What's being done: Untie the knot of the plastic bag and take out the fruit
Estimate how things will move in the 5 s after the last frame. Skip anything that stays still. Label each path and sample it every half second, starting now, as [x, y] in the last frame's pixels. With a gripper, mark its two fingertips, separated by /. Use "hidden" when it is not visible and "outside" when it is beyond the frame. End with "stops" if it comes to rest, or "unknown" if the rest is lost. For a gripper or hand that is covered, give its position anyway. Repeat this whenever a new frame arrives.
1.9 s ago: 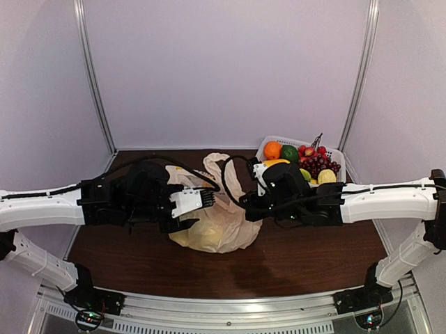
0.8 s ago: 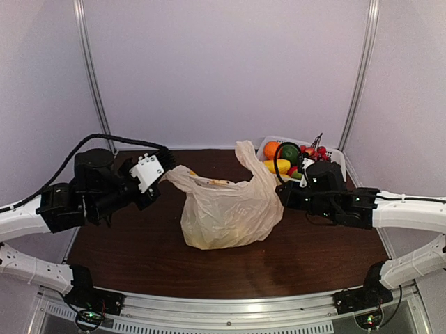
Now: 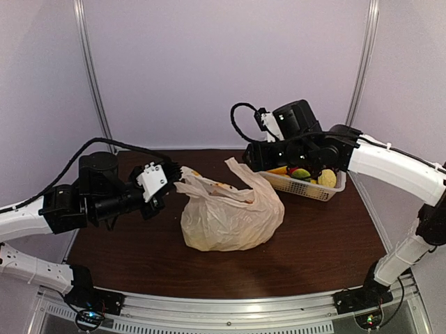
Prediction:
translucent plastic bag: [231, 209] [231, 209] [228, 204] [223, 182] [224, 197] [224, 204] [224, 204] [224, 204] [223, 201] [207, 180] [192, 180]
robot's left gripper: [179, 182]/[179, 182] [180, 184]/[180, 184] [169, 160]/[169, 160] [149, 109]/[149, 109] [155, 142]/[171, 164] [144, 145]/[159, 140] [164, 163]/[179, 157] [174, 156]/[192, 160] [182, 164]/[182, 164] [157, 107]/[157, 107] [152, 150]/[152, 150]
robot's right gripper: [244, 157]/[263, 153] [223, 166]/[237, 162] [240, 136]/[240, 136] [307, 73]/[307, 73] [275, 157]/[275, 157] [277, 155]/[277, 155] [278, 154]/[278, 154] [278, 154]/[278, 154] [276, 152]/[276, 152] [248, 104]/[248, 104] [243, 146]/[243, 146]

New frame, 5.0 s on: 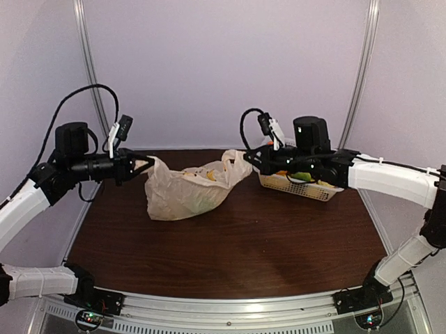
translucent plastic bag: [194, 188] [201, 197] [201, 198] [202, 198] [202, 198] [202, 198] [203, 198] [205, 199] [203, 203] stops
round light green fruit: [201, 204] hidden [196, 208] [196, 209] [197, 209] [197, 210] [198, 209] [201, 209] [203, 214] [203, 215] [205, 218]
yellow bananas: hidden [180, 203] [178, 205] [178, 206] [177, 207] [177, 208] [179, 207] [181, 206] [182, 213] [181, 215] [181, 218]
robot's left gripper: [153, 160]/[153, 160] [158, 204]/[159, 210] [147, 134]/[153, 144] [188, 175]/[198, 185] [195, 191]/[200, 200] [194, 195]/[199, 204] [195, 204]/[195, 204] [189, 178]/[189, 178] [190, 184]/[190, 184] [190, 178]/[190, 178] [187, 172]/[187, 172]
robot's right gripper: [244, 156]/[244, 156] [261, 193]/[261, 193] [269, 201]/[269, 201] [271, 200]/[271, 200] [271, 202]/[271, 202] [270, 202]/[270, 202] [270, 202]/[270, 202] [280, 194]/[280, 194] [275, 179]/[294, 180] [262, 211]/[281, 212] [233, 220]/[253, 228]

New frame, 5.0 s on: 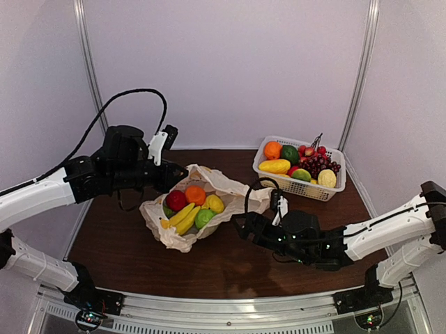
translucent plastic bag: [201, 206] [192, 207] [187, 207] [193, 206] [197, 205] [199, 206] [199, 206] [200, 207] [201, 209] [210, 207] [214, 207]
round light green fruit: [206, 219] [204, 220] [200, 227] [203, 223] hidden hidden hidden hidden hidden [217, 212] hidden
yellow bananas: [181, 219] [185, 217] [189, 222] [194, 222] hidden hidden hidden hidden hidden hidden hidden
orange: [195, 196] [193, 196] [189, 198] [193, 199] hidden hidden [201, 196] [201, 196] hidden [202, 203] hidden
yellow lemon: [214, 204] [211, 204] [207, 203] [213, 207] hidden [210, 202] [210, 202] [212, 203] [217, 206] [219, 202] [226, 202]
robot's left gripper: [187, 172]/[187, 172] [188, 172]/[188, 172] [187, 169]/[187, 169] [175, 155]/[175, 155] [159, 141]/[159, 141] [174, 148]/[174, 148] [164, 144]/[177, 153] [196, 170]/[211, 193] [193, 181]/[201, 191] [182, 216]/[182, 216] [187, 185]/[197, 205]
robot's right gripper: [232, 219]/[251, 227] [209, 210]/[226, 220] [209, 213]/[214, 216] [235, 212]/[235, 212] [275, 243]/[275, 243] [277, 228]/[284, 229] [256, 208]/[283, 196] [244, 208]/[269, 193] [249, 194]/[261, 189] [270, 173]/[270, 173] [270, 171]/[284, 172]

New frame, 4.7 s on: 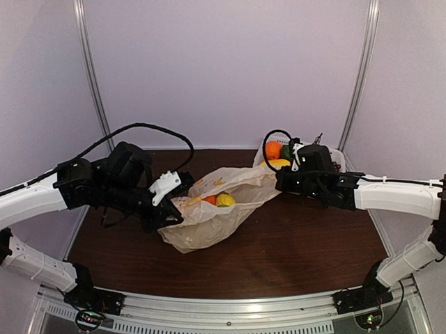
translucent plastic bag: [215, 207] [214, 206] [213, 205] [213, 205] [213, 206] [213, 210] [209, 233] stops
round light green fruit: hidden hidden hidden hidden hidden [221, 226] [221, 236] hidden hidden [223, 239] hidden
yellow bananas: hidden hidden hidden hidden hidden [200, 225] [198, 234] stops
yellow lemon: [225, 202] [227, 202] [228, 202] hidden hidden [227, 211] [228, 221] hidden hidden hidden hidden
robot's left gripper: [180, 217]/[182, 221] [190, 147]/[205, 168] [185, 145]/[206, 158] [189, 163]/[208, 176] [200, 174]/[200, 175] [195, 176]/[195, 176] [189, 192]/[189, 192] stops
robot's right gripper: [277, 174]/[277, 174] [273, 171]/[293, 172] [253, 203]/[272, 192] [210, 206]/[228, 188] [203, 208]/[206, 204] [181, 275]/[181, 275] [177, 290]/[181, 281] [193, 243]/[210, 230] [199, 236]/[217, 225] [212, 231]/[229, 222] [207, 240]/[229, 227]

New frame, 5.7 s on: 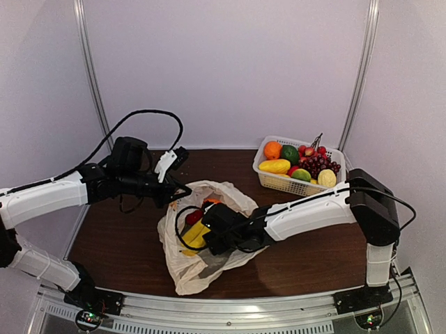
round light green fruit: hidden [210, 232] [229, 203] [273, 160] [316, 145] [323, 147] [330, 149] stops
robot's right gripper: [209, 240]/[227, 229] [202, 237]/[219, 223] [203, 217]/[221, 200] [263, 153]/[285, 145] [307, 145]/[326, 145] [327, 147]/[344, 149] [334, 140]/[349, 144] [325, 146]/[341, 150] [323, 146]/[343, 150] [326, 139]/[346, 143] [335, 139]/[356, 145]

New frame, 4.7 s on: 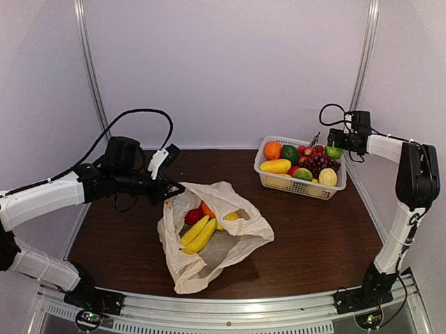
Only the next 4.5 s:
translucent plastic bag: [210, 233] [210, 232] [209, 231] [209, 231] [209, 231] [209, 231] [208, 230] [208, 230] [210, 224] [211, 217]
yellow bananas: [199, 235] [199, 235] [199, 235] [199, 235] [199, 235] [198, 235] [198, 235] [198, 233] [201, 228] [203, 223]
orange: [210, 208] [210, 208] [210, 208] [210, 208] [210, 208] hidden [208, 207] [207, 206] [203, 204] [197, 201]
yellow lemon: [227, 221] [227, 221] [227, 221] [227, 221] hidden hidden hidden hidden [223, 211] hidden
robot's right gripper: [329, 137]/[349, 141] [323, 143]/[346, 147] [293, 160]/[314, 154] [223, 213]/[236, 190] [196, 243]/[213, 220] [190, 246]/[200, 230] [217, 235]/[226, 223] [214, 238]/[225, 226] [217, 213]/[233, 202] [213, 201]/[231, 192]

